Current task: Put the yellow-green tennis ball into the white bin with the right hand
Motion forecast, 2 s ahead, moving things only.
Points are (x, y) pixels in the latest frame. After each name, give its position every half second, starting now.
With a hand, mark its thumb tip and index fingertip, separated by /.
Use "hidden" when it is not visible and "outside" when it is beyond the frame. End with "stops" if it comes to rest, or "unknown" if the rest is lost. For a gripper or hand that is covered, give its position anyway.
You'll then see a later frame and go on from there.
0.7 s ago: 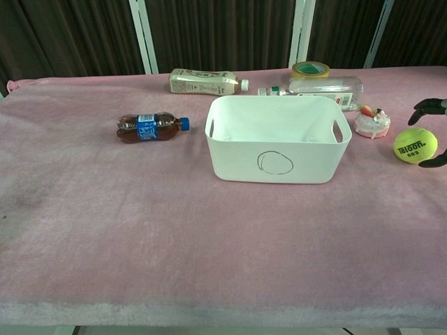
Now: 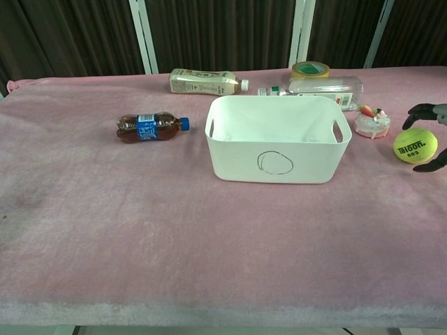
yellow-green tennis ball: (416, 145) (416, 119) (375, 96) (324, 75) (314, 135)
right robot hand: (414, 169)/(404, 128) (409, 137)/(405, 104) (368, 116)/(367, 77) (318, 97)/(318, 51) (352, 109)/(349, 20)

